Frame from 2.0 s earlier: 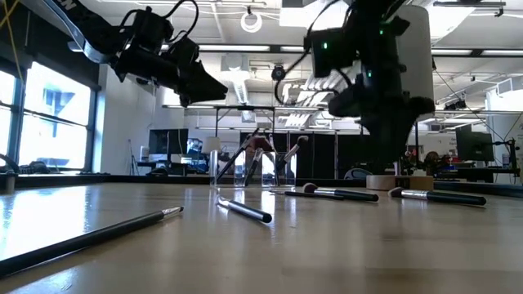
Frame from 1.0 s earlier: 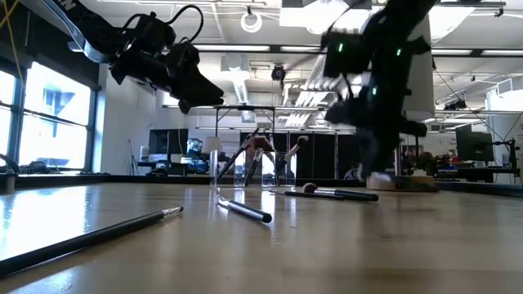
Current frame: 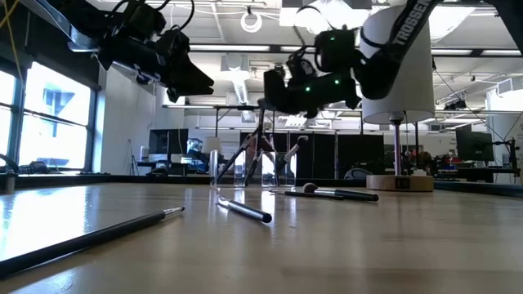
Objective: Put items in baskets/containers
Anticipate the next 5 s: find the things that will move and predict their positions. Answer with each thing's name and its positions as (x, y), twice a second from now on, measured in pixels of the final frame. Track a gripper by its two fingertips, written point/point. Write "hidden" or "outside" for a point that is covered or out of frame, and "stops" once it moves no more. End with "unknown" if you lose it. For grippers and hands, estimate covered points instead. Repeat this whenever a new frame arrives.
large black powder brush: (260, 131) (253, 151) (250, 159) stops
long black small-tipped brush: (88, 239) (88, 239) (88, 239) (88, 239) (88, 239) (88, 239) (86, 236) (101, 206) (183, 112) (246, 106) (224, 140)
robot's left gripper: (213, 90)/(213, 82) (215, 91)/(216, 84) (220, 67)/(227, 62) (222, 85)/(239, 78) (180, 157)/(210, 155) (166, 184)/(198, 184) (170, 213)/(203, 214) (175, 210)/(176, 210) (221, 90)/(221, 90) (242, 69)/(242, 69) (224, 104)/(224, 104)
robot's right gripper: (260, 104)/(261, 104) (249, 108)/(255, 109) (327, 100)/(331, 102) (412, 129)/(413, 133) (423, 131)/(423, 135) (425, 131)/(424, 135) (426, 130)/(425, 135) (425, 129)/(425, 133) (421, 129)/(421, 133) (384, 99)/(386, 104) (365, 89)/(369, 93)

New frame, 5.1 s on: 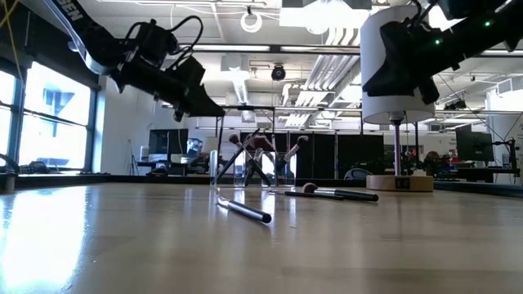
long black small-tipped brush: (220, 146) (229, 158) stops
black round blush brush: (341, 194) (341, 194) (341, 194) (341, 194) (341, 194) (339, 194) (339, 178) (322, 170) (300, 164) (279, 159) (273, 158)
robot's left gripper: (224, 112)/(224, 112) (224, 113)/(227, 110) (228, 80)/(230, 77) (201, 85)/(201, 85) (171, 85)/(171, 85) (155, 51)/(155, 51) (147, 46)/(147, 46) (143, 55)/(143, 55) (150, 52)/(150, 52) (152, 53)/(152, 53) (166, 59)/(166, 59)
robot's right gripper: (362, 90)/(366, 94) (339, 95)/(342, 99) (314, 89)/(314, 89) (303, 118)/(305, 119) (304, 165)/(312, 166) (307, 190)/(316, 190) (315, 194)/(316, 193) (299, 75)/(299, 75) (280, 87)/(280, 87) (269, 122)/(272, 121) (287, 98)/(295, 99)

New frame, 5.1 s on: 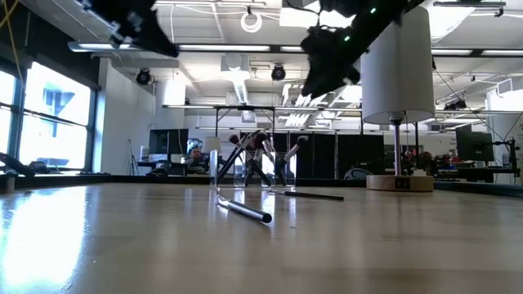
glossy black eyeshadow brush: (244, 209) (244, 209) (244, 209) (244, 209) (243, 209) (240, 209) (243, 199) (285, 134) (291, 88) (259, 111) (256, 141)
robot's left gripper: (178, 54)/(178, 54) (243, 62)/(243, 62) (222, 127)/(231, 126) (209, 174)/(231, 173) (206, 189)/(227, 189) (217, 206)/(238, 206) (233, 206)/(235, 206) (329, 86)/(329, 86) (293, 64)/(293, 64) (255, 89)/(255, 89) (254, 112)/(255, 111)
robot's right gripper: (300, 95)/(308, 98) (369, 99)/(371, 103) (396, 93)/(396, 95) (402, 97)/(401, 98) (404, 98)/(404, 98) (404, 98)/(404, 98) (404, 98)/(404, 98) (393, 90)/(393, 91) (376, 88)/(376, 88) (358, 78)/(359, 78) (351, 78)/(351, 79)

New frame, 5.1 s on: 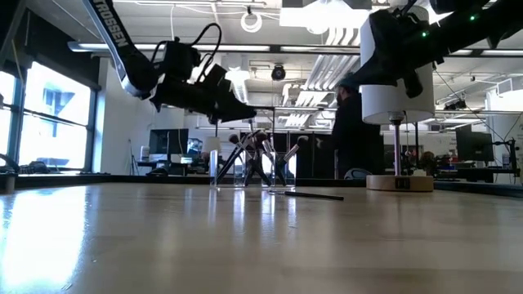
glossy black eyeshadow brush: (255, 147) (253, 153) (252, 158) stops
thin black liner brush: (306, 195) (306, 195) (306, 195) (306, 195) (308, 194) (312, 193) (315, 192) (308, 177) (296, 152) (286, 137) (287, 153)
robot's left gripper: (254, 114)/(255, 112) (249, 70)/(252, 66) (254, 58)/(254, 58) (197, 90)/(197, 90) (151, 70)/(151, 70) (120, 77)/(120, 77) (112, 79)/(112, 79) (113, 82)/(113, 82) (140, 73)/(140, 73) (162, 66)/(162, 65) (165, 87)/(168, 84)
robot's right gripper: (350, 80)/(350, 81) (348, 80)/(348, 81) (344, 77)/(344, 77) (317, 63)/(317, 63) (261, 124)/(263, 124) (265, 185)/(274, 184) (269, 200)/(270, 200) (283, 138)/(283, 138) (293, 62)/(293, 62) (286, 112)/(286, 112) (294, 98)/(299, 100)

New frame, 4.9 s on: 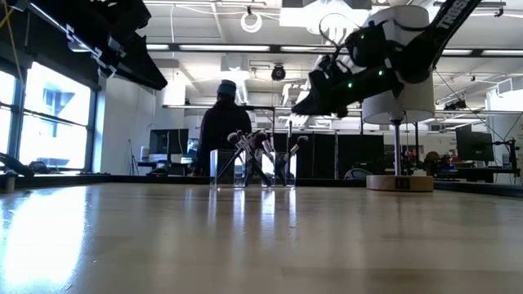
thin black liner brush: (288, 152) (279, 159) stops
robot's left gripper: (164, 84)/(168, 82) (159, 81)/(159, 81) (116, 54)/(115, 54) (129, 65)/(129, 65) stops
robot's right gripper: (291, 111)/(295, 113) (305, 64)/(305, 64) (303, 63)/(303, 64) (305, 65)/(305, 65) (324, 87)/(324, 87) (398, 91)/(398, 91) (429, 96)/(429, 96) (428, 111)/(428, 111) (423, 112)/(423, 112) stops

